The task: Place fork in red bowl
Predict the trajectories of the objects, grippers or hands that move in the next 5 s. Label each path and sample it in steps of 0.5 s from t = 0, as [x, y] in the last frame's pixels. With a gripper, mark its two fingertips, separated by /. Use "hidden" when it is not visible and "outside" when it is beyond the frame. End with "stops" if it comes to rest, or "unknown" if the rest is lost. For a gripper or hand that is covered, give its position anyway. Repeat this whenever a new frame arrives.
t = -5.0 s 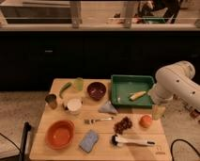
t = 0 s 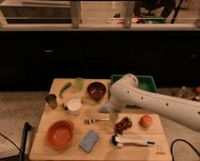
robot's right gripper: [110, 124]/[110, 103] [107, 125]/[107, 104] [105, 125]/[106, 105] [105, 126]/[106, 107] [104, 127]/[105, 108] [103, 128]/[103, 109] [103, 129]/[99, 110] [103, 128]/[96, 110] [103, 129]/[95, 112] [102, 130]/[94, 113] [102, 128]/[95, 114]

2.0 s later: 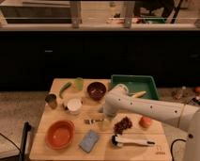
metal fork: [98, 120] [98, 120] [98, 120] [98, 120] [98, 120] [98, 120] [98, 120] [99, 121] [99, 122] [97, 121] [94, 120]
robot's right gripper: [104, 127]/[105, 108] [103, 128]/[103, 109] [103, 129]/[99, 110] [103, 128]/[96, 110] [103, 129]/[95, 112] [102, 130]/[94, 113] [102, 128]/[95, 114] [100, 123]/[98, 119] [100, 121]/[100, 120] [101, 121]/[100, 120] [103, 119]/[102, 118]

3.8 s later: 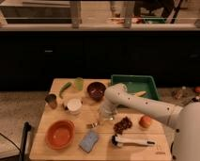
metal fork: [100, 122] [97, 121] [95, 120] [93, 120] [91, 119] [89, 118] [87, 117] [84, 116] [82, 115] [79, 116] [77, 118]
robot's right gripper: [100, 121]/[100, 120] [100, 121]/[100, 120] [103, 120]/[102, 119] [103, 117]/[102, 116] [103, 115]/[102, 114] [102, 113]/[101, 112] [99, 112]/[98, 111] [92, 112]/[92, 110] [85, 112]/[84, 110] [80, 114]/[77, 111] [76, 115]/[75, 113]

